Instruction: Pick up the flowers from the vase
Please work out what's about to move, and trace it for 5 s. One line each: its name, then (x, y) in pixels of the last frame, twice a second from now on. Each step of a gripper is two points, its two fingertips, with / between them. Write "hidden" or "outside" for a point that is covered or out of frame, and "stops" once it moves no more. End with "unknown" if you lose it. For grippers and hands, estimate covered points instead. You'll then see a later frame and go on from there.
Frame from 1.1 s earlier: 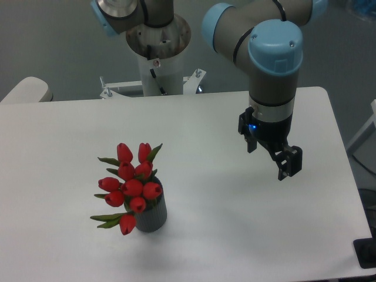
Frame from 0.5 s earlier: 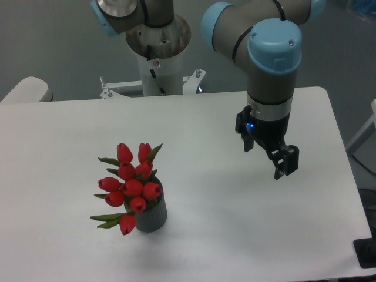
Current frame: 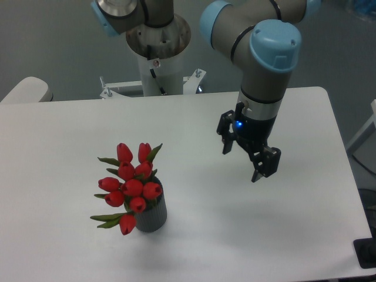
gripper: (254, 180)/(228, 154) (222, 173)/(193, 148) (195, 174)/(166, 149) (179, 180)/(152, 154) (173, 192)/(147, 165) (171, 196)/(145, 170) (160, 201)/(135, 174) (157, 201)/(133, 174) (149, 200)/(135, 184) (147, 198)/(138, 188) (150, 196)/(142, 186)

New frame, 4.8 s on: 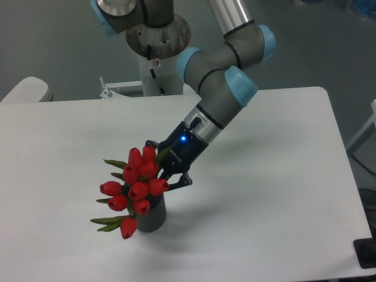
bouquet of red tulips: (136, 189) (140, 180) (142, 169) (146, 159) (157, 152) (190, 155) (244, 170) (279, 178) (302, 181) (303, 179) (298, 180)
gripper: (148, 197)/(139, 187) (152, 188)/(143, 179) (146, 179)/(136, 169) (149, 173)/(138, 163) (161, 167)/(148, 157) (179, 160)/(165, 149) (237, 184)/(223, 176) (276, 201)/(262, 193) (292, 197)/(278, 189) (294, 195)/(279, 188) (290, 195)/(276, 188)

